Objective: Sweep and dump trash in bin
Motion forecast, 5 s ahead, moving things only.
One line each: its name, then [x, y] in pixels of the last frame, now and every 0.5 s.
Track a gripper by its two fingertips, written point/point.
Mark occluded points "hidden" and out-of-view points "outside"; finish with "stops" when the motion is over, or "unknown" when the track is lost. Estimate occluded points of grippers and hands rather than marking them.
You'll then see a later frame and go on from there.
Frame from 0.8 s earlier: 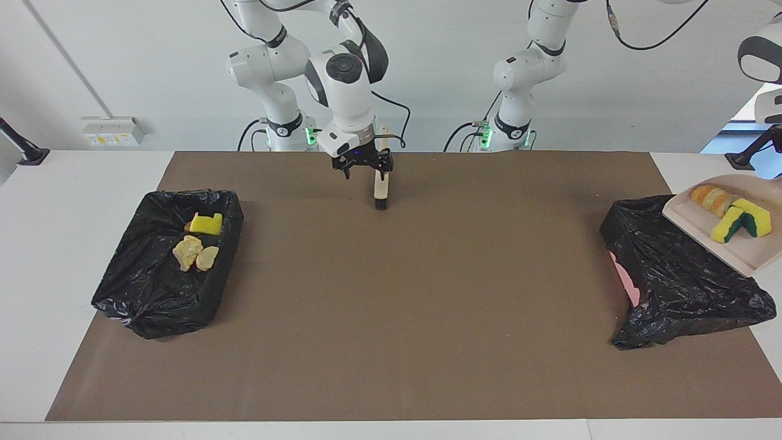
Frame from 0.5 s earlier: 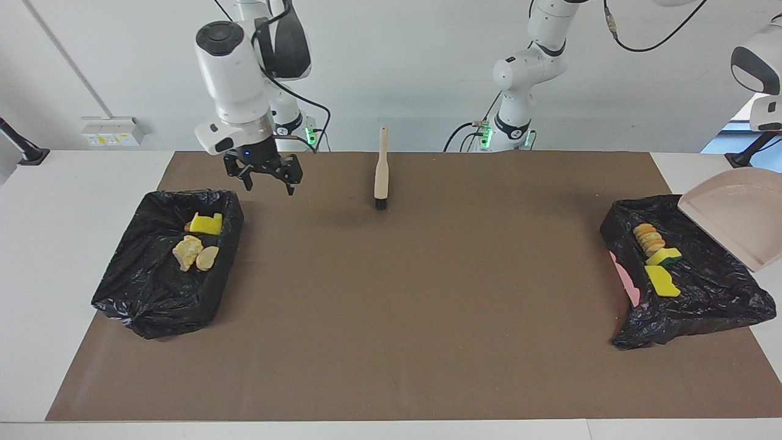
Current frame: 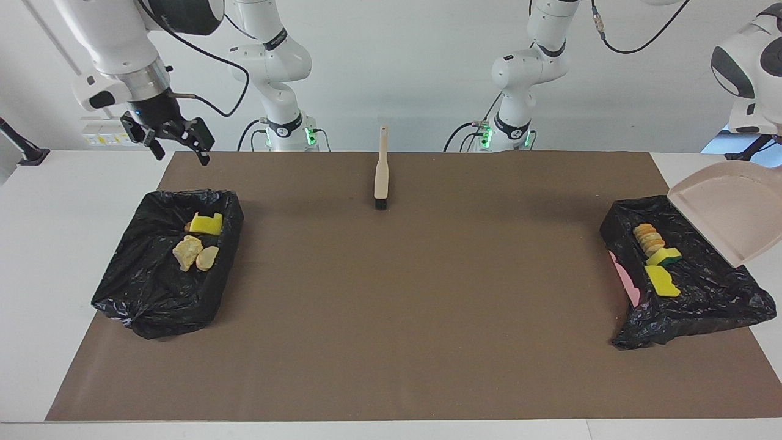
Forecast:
beige dustpan: [736, 208] [696, 206] [670, 213] [559, 241] [486, 265] [448, 277] [415, 289] [393, 297] stops
robot's left gripper: outside [758, 148]/[773, 156] [639, 171]/[653, 176] [551, 187]/[564, 189] [475, 212]/[487, 213] [433, 229]/[444, 230] [394, 247]/[405, 248] [386, 244]/[400, 245] [393, 236]/[427, 237] [445, 224]/[482, 222] [537, 209]/[577, 211]
robot's right gripper: [166, 159]/[207, 164] [148, 126]/[190, 130] [155, 127]/[198, 131] stops

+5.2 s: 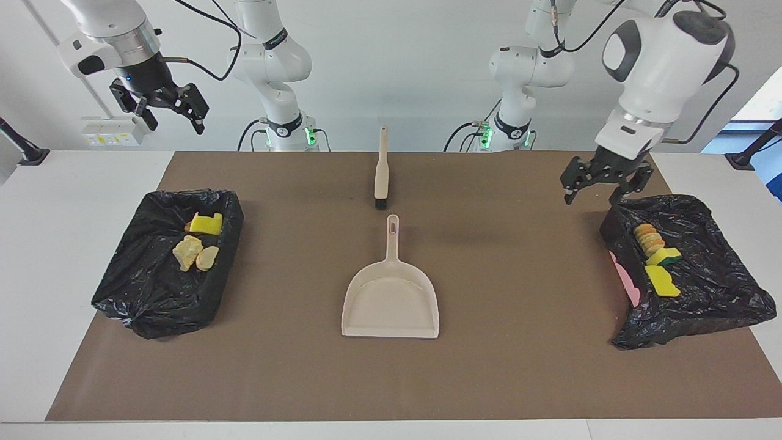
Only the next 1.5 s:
robot's left gripper: [575, 199]/[616, 201] [616, 148]/[660, 152] stops

